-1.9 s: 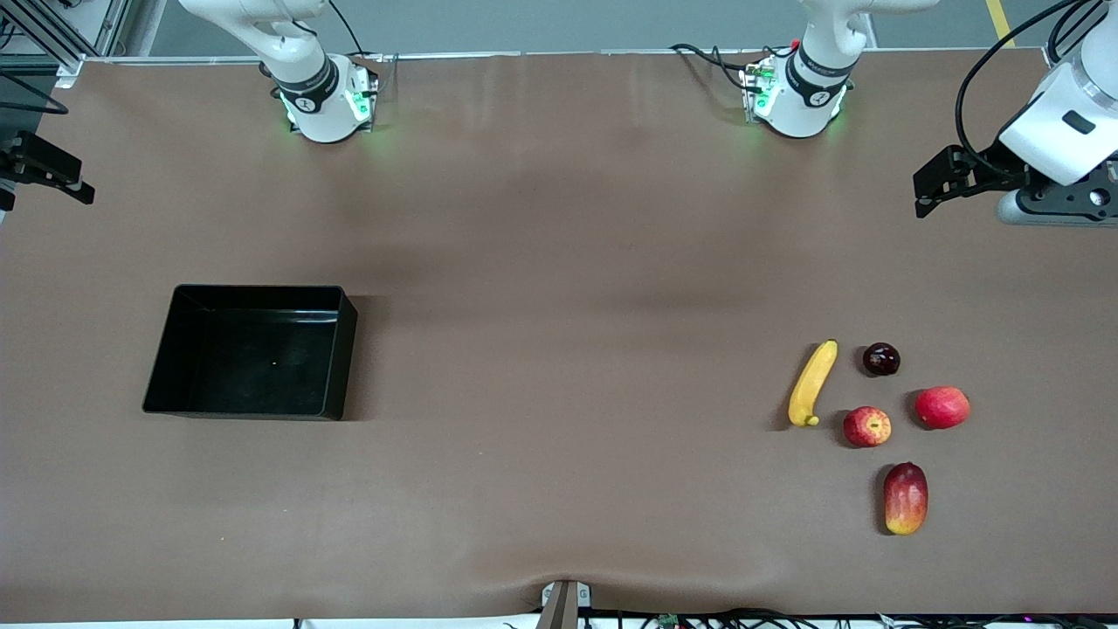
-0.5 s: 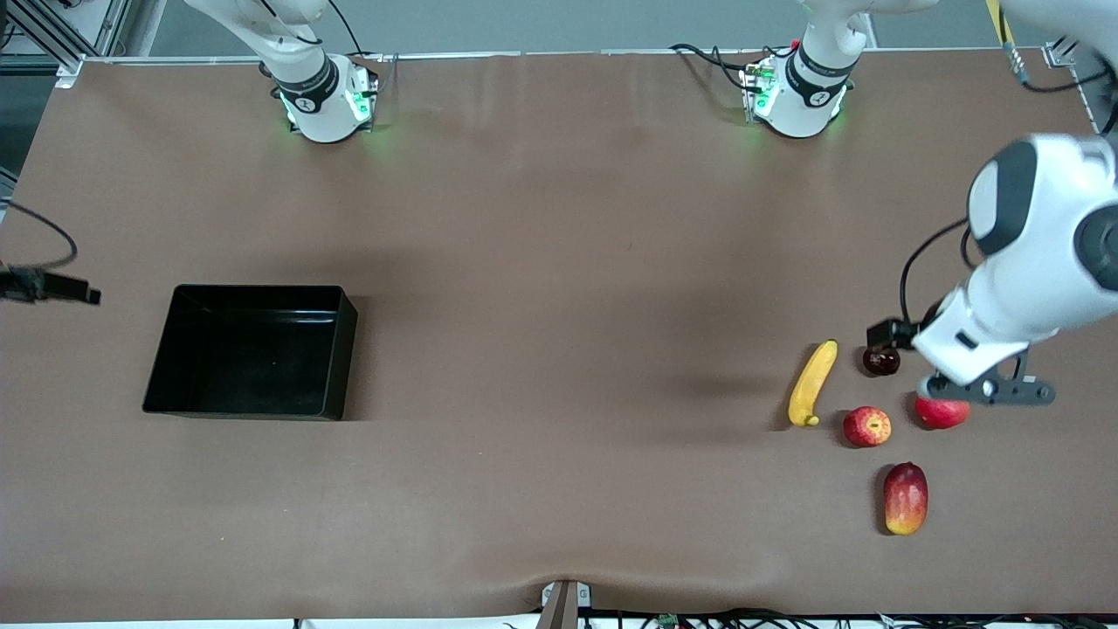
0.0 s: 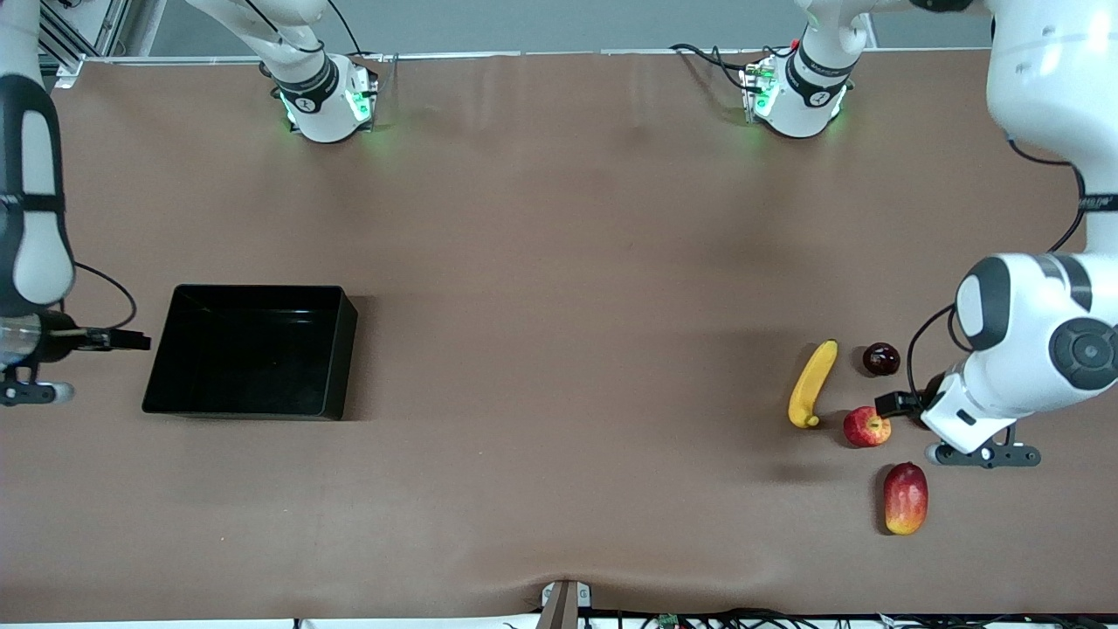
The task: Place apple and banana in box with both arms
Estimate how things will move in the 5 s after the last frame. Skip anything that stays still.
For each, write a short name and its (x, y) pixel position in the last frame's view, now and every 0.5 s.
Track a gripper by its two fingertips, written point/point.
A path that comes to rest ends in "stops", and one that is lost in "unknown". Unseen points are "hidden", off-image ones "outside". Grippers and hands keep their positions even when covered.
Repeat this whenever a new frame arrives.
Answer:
black box: (250, 351) (250, 351) (251, 348) (319, 345) (389, 343) (515, 350) (580, 353) stops
red-yellow apple: (866, 426) (866, 426) (867, 426) (888, 425) (908, 423) (883, 385) (764, 344) hidden hidden hidden hidden
robot's left gripper: (885, 414)/(941, 414) (864, 434)/(916, 435) (853, 433)/(901, 434) (856, 433)/(889, 435) (896, 430)/(933, 432) (874, 387)/(916, 394) (743, 342)/(782, 345) (641, 328)/(676, 329) (616, 338)/(648, 339) (609, 333)/(641, 334) (618, 341)/(668, 341)
robot's right gripper: (91, 338)/(143, 339) (136, 347)/(175, 348) (166, 344)/(170, 344) (188, 343)/(190, 343) (301, 342)/(303, 342) (425, 346)/(428, 346) (497, 344)/(500, 344) (479, 354)/(507, 356) (405, 380)/(456, 389) (266, 392)/(322, 397) (110, 356)/(174, 356)

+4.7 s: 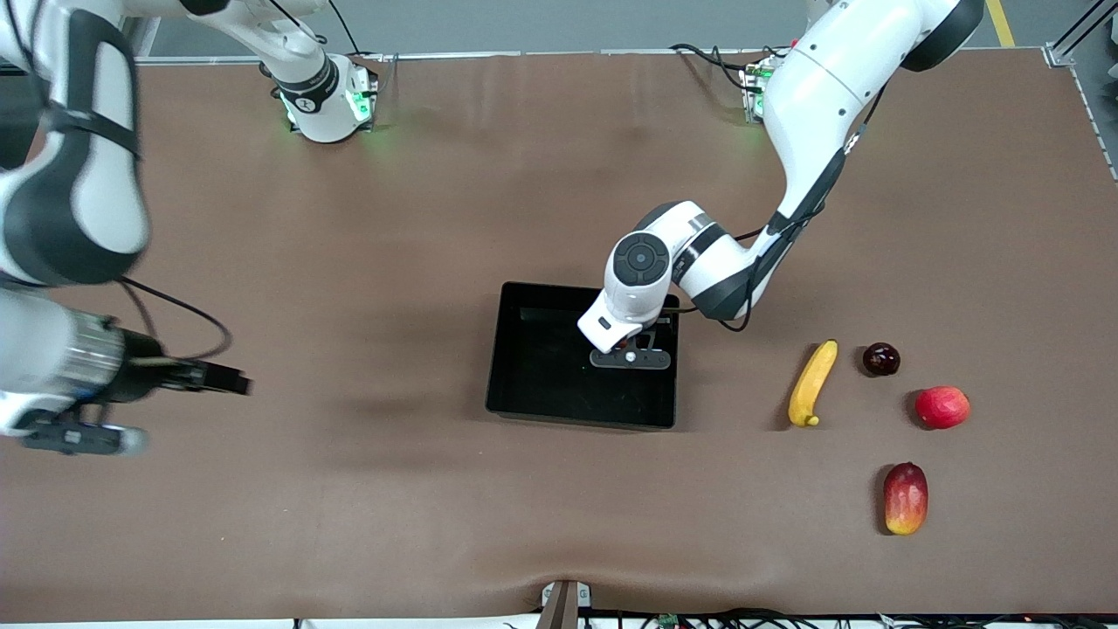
yellow banana: (812, 383) (812, 383) (812, 383) (812, 383) (812, 383) (790, 379) (698, 358) (610, 348) (584, 347) (576, 349) (568, 351)
robot's left gripper: (603, 334)/(647, 336) (666, 348)/(723, 348) (784, 370)/(839, 384) (804, 377)/(847, 397) (794, 381)/(816, 392) (777, 383)/(797, 394) (683, 359)/(705, 367) (592, 345)/(614, 349) (552, 348)/(573, 353) (555, 353)/(578, 357) (559, 366)/(608, 373)
robot's right gripper: (192, 382)/(249, 386) (48, 318)/(118, 319) outside/(56, 236) outside/(70, 226) (6, 220)/(81, 218) stops

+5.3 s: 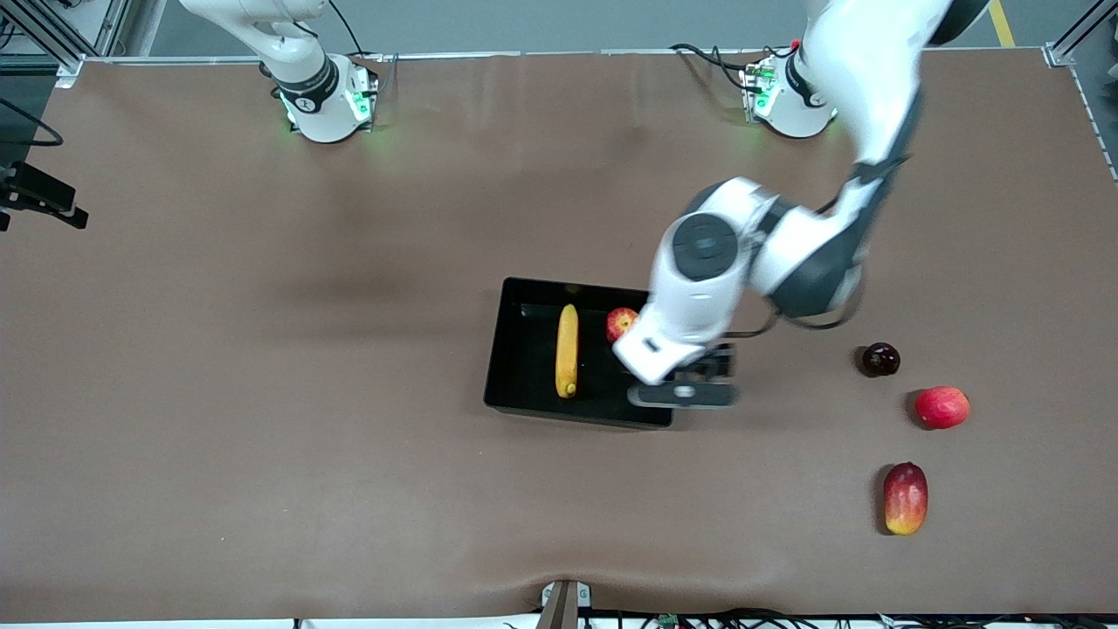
robot's left gripper: (639, 377)/(697, 379) (770, 353)/(839, 352) (848, 321)/(924, 316) (876, 282)/(954, 277) (938, 240)/(1017, 236) (952, 207)/(1032, 203) (962, 202)/(1042, 197) (968, 201)/(1048, 196) (966, 206)/(1046, 201) stops

